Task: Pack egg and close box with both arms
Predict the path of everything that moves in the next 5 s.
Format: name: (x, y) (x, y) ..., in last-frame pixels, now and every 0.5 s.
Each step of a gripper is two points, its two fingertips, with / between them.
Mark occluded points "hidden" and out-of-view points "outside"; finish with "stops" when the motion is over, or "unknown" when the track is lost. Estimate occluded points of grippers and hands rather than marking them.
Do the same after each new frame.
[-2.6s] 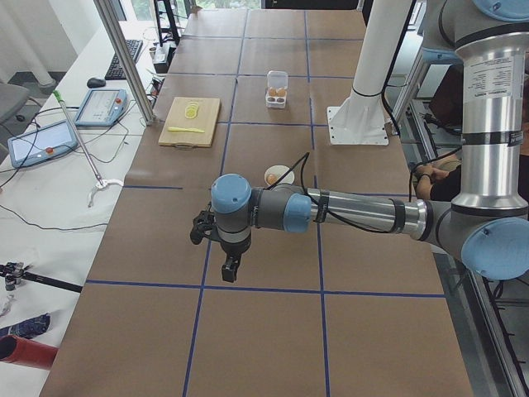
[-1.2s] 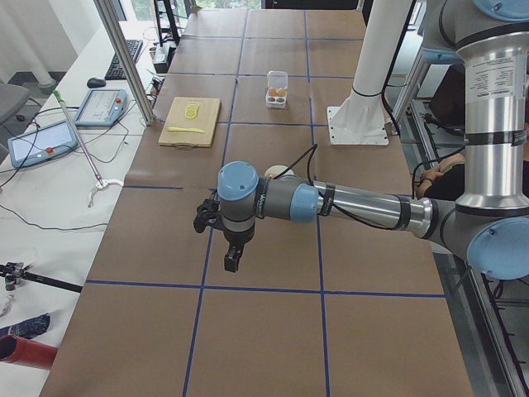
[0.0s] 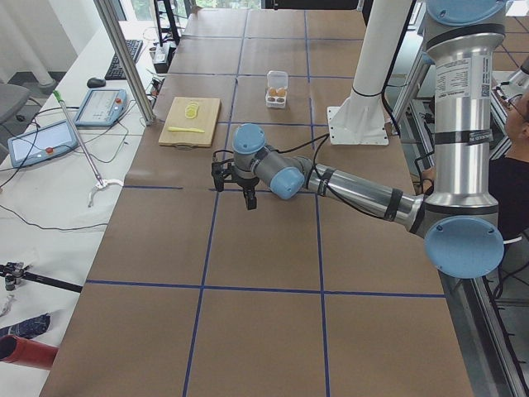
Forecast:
robot's left gripper: (248, 208)/(244, 185) (262, 181)/(250, 163) (272, 177)/(256, 165) (278, 178)/(262, 170) (280, 178)/(265, 171) (283, 180)/(269, 174) (283, 181)/(269, 175) (284, 183)/(270, 177) (283, 184)/(271, 178) stops

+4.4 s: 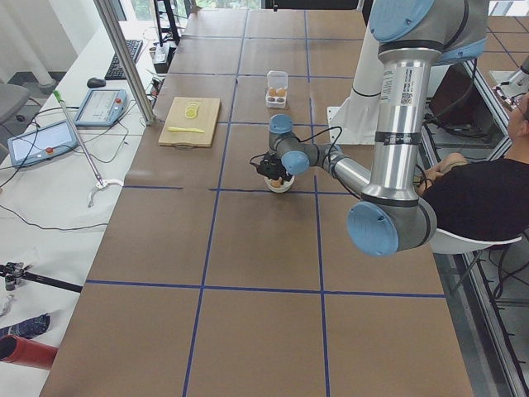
brown egg: (276, 182) (276, 181) (275, 180) (274, 155) (274, 125) (273, 97) (274, 95) (275, 93) (274, 93) (273, 94) hidden
robot's left gripper: (283, 184)/(271, 179) (283, 185)/(273, 180) (283, 178)/(273, 173) (275, 139)/(267, 134) (272, 110)/(266, 104) (280, 101)/(275, 95) (285, 98)/(280, 91) (284, 96)/(280, 89) (285, 97)/(278, 87) (280, 99)/(273, 88) (267, 114)/(263, 101)
robot's right gripper: (276, 13)/(274, 7) (276, 13)/(274, 7) (276, 13)/(274, 7) (276, 12)/(274, 7) (276, 12)/(274, 8) (277, 13)/(274, 9) (277, 13)/(274, 9) (277, 13)/(275, 9) (278, 13)/(275, 9) (276, 15)/(274, 12) (267, 35)/(267, 30)

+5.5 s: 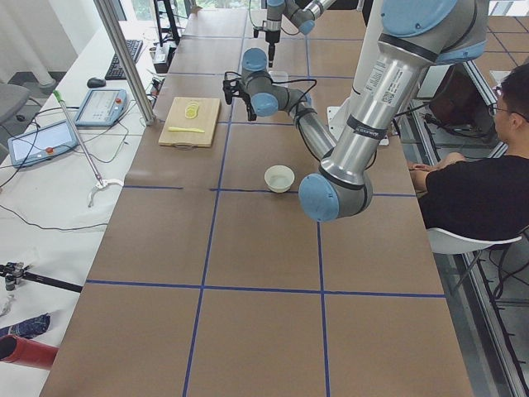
robot's left gripper: (246, 122)/(244, 106) (228, 144)/(229, 128) (220, 179)/(225, 162) (220, 223)/(232, 205) (215, 278)/(234, 255) (221, 296)/(236, 268) (228, 295)/(239, 265) (239, 298)/(247, 267) (242, 296)/(250, 266) (241, 297)/(252, 268) (236, 295)/(249, 268)
robot's right gripper: (273, 75)/(274, 70) (283, 94)/(284, 89) (270, 75)/(273, 71) (258, 46)/(261, 42) (263, 19)/(262, 14) (270, 7)/(268, 1) (277, 4)/outside stops

